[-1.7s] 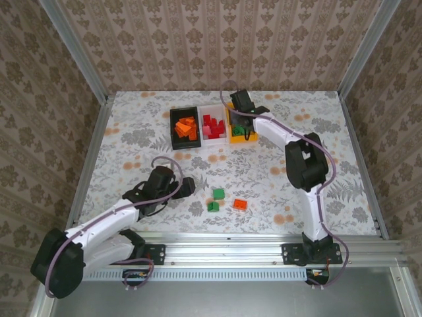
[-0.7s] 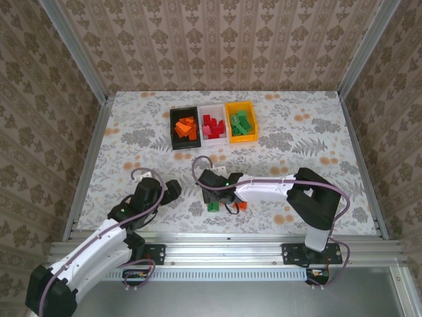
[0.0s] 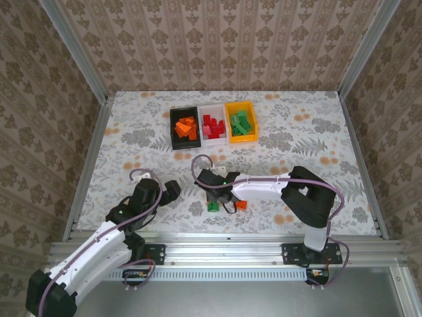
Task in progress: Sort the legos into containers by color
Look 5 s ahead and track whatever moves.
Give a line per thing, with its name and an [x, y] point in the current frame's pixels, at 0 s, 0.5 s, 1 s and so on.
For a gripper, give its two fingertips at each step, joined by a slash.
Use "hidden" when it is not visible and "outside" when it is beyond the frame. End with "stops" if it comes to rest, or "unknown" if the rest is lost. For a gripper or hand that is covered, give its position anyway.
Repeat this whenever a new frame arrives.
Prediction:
robot's left gripper: [155, 194]/[174, 185] [156, 195]/[176, 186] [180, 188]/[200, 186] [189, 200]/[208, 206] [195, 206]/[211, 215] [200, 204]/[215, 214] [197, 192]/[211, 199] [202, 195]/[212, 199] [204, 196]/[210, 198] [200, 169]/[207, 171] [197, 127]/[203, 128]
robot's right gripper: [213, 192]/[224, 191] [218, 179]/[228, 177] [238, 116]/[247, 117] [234, 111]/[246, 112] [238, 111]/[252, 113] [243, 115]/[257, 117] [245, 114]/[260, 116] [245, 120]/[260, 122] [247, 124]/[262, 127] [247, 138]/[262, 139] [253, 153]/[267, 154]

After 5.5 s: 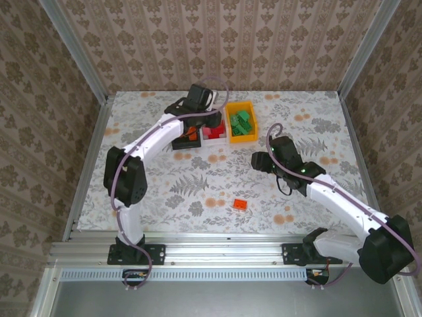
orange lego brick: [240, 204] [240, 204] [240, 204] hidden hidden hidden hidden hidden hidden [183, 139] [183, 139]
robot's left gripper: [212, 119]/[218, 120] [237, 124]/[242, 125] [238, 119]/[249, 121] [211, 126]/[226, 130] [172, 167]/[192, 168] [168, 170]/[187, 170] [166, 175]/[185, 175] [153, 185]/[173, 178] [146, 191]/[166, 182] [142, 180]/[163, 172] [132, 165]/[154, 156]
robot's right gripper: [256, 158]/[270, 159] [266, 162]/[281, 164] [266, 163]/[281, 166] [240, 203]/[257, 196] [240, 210]/[256, 202] [239, 201]/[247, 197] [233, 190]/[239, 187] [188, 139]/[195, 136] [184, 131]/[195, 126] [188, 134]/[202, 126] [234, 145]/[260, 137]

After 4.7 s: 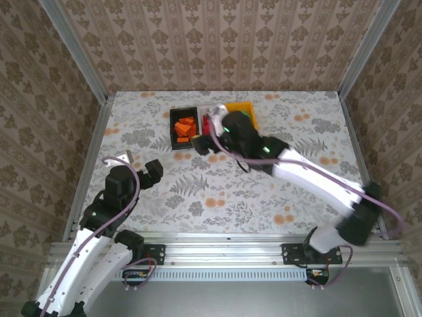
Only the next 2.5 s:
robot's left gripper: [133, 171]/[156, 162] [127, 157]/[153, 152] [112, 164]/[137, 160] [122, 146]/[145, 145] [126, 153]/[148, 152] [129, 150]/[151, 150]
robot's right gripper: [196, 137]/[219, 124] [258, 137]/[285, 136] [285, 143]/[311, 142] [282, 152]/[305, 151] [282, 145]/[305, 144] [282, 146]/[304, 145]

